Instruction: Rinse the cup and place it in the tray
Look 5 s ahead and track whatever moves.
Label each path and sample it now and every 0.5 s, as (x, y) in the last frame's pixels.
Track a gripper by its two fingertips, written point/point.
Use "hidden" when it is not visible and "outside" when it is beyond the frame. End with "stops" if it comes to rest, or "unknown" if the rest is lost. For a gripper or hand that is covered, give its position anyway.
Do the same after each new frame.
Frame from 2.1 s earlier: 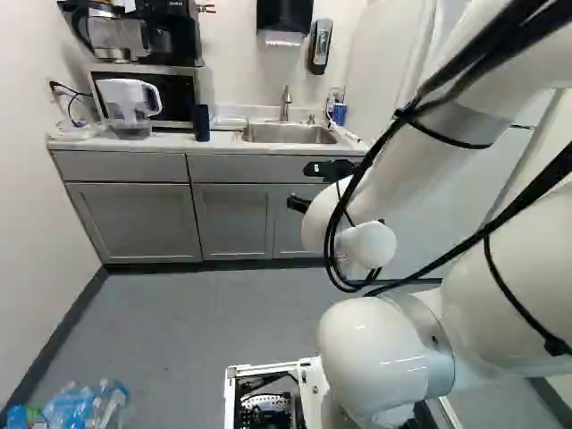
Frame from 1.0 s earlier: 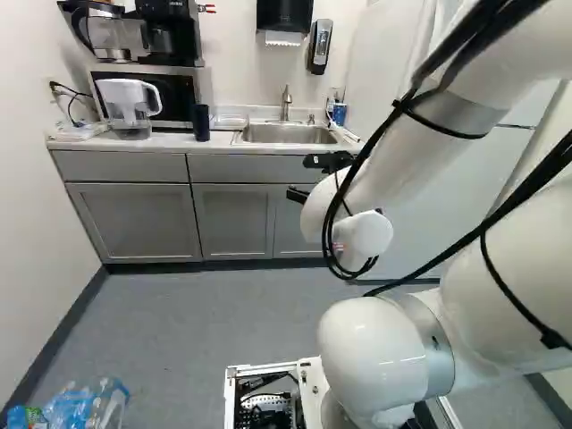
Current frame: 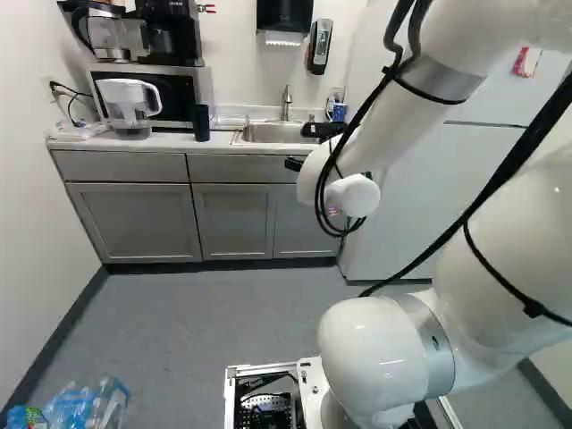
black robot gripper: (290, 159)/(338, 161) (287, 149)/(334, 151) (284, 138)/(331, 141) (283, 129)/(329, 132) (282, 121)/(328, 123) (283, 115)/(328, 118) (283, 110)/(329, 113) (284, 106)/(330, 108) (286, 100)/(331, 102) (288, 92)/(333, 94) (289, 88)/(334, 91)

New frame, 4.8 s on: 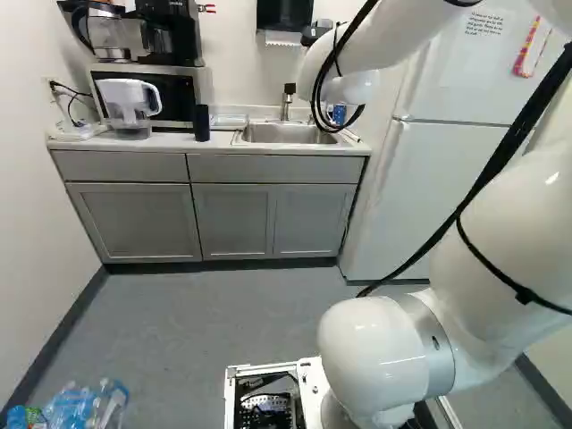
dark plastic cup: (201, 122) (197, 123) (190, 125) (181, 127) (183, 129) (191, 131) (202, 132) (215, 134) (216, 138) (214, 143) (212, 147)
metal faucet handle: (287, 92) (285, 92) (282, 92) (278, 93) (286, 93) (298, 94) (314, 95) (333, 96) (341, 98) (345, 100) (349, 102)

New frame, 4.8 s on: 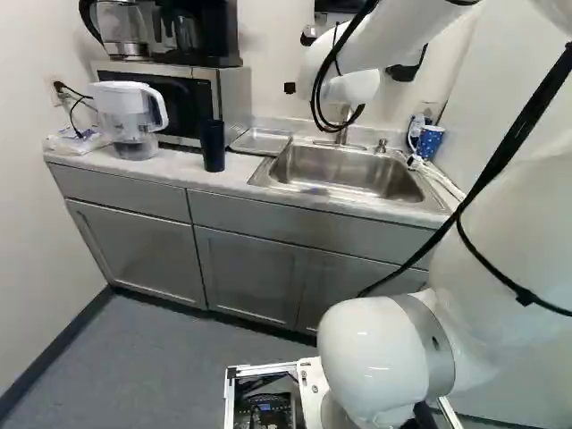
black robot gripper: (289, 88)/(334, 91) (289, 88)/(334, 91) (289, 89)/(334, 92) (291, 93)/(336, 95) (294, 97)/(337, 99) (298, 99)/(341, 101) (304, 101)/(345, 103) (310, 102)/(350, 104) (316, 102)/(356, 105) (318, 99)/(357, 102) (320, 96)/(358, 98)

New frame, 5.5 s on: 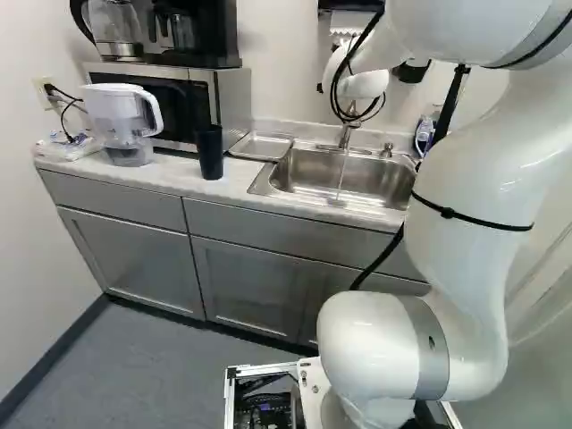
black robot gripper: (322, 90)/(359, 93) (320, 90)/(357, 93) (311, 92)/(350, 95) (303, 94)/(344, 97) (297, 100)/(340, 103) (295, 112)/(339, 115) (293, 124)/(339, 127) (295, 134)/(341, 137) (302, 139)/(348, 142) (310, 140)/(356, 143) (318, 141)/(364, 144)

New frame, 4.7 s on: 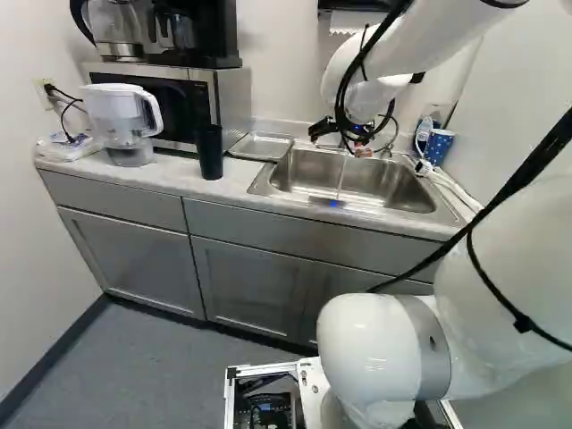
black robot gripper: (314, 140)/(359, 144) (321, 141)/(366, 145) (326, 141)/(373, 146) (325, 141)/(372, 146) (313, 142)/(360, 146) (300, 142)/(348, 146) (285, 143)/(333, 146) (269, 144)/(318, 147) (253, 145)/(303, 147) (237, 147)/(288, 148) (220, 149)/(272, 150)

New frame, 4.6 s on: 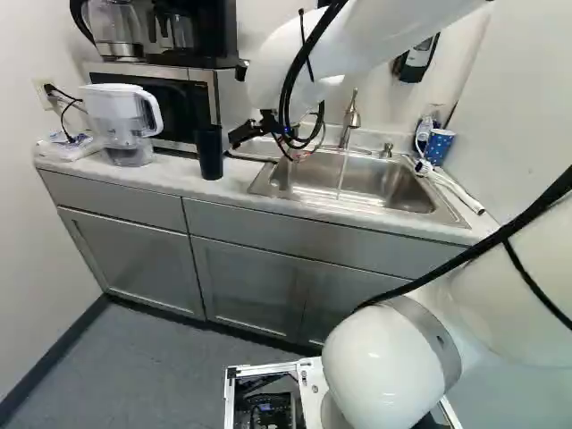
black robot gripper: (234, 147)/(285, 148) (216, 150)/(268, 150) (198, 152)/(251, 152) (185, 153)/(239, 153) (184, 153)/(238, 153) (180, 148)/(234, 148) (178, 145)/(233, 146) (180, 147)/(234, 148) (182, 155)/(236, 156) stops

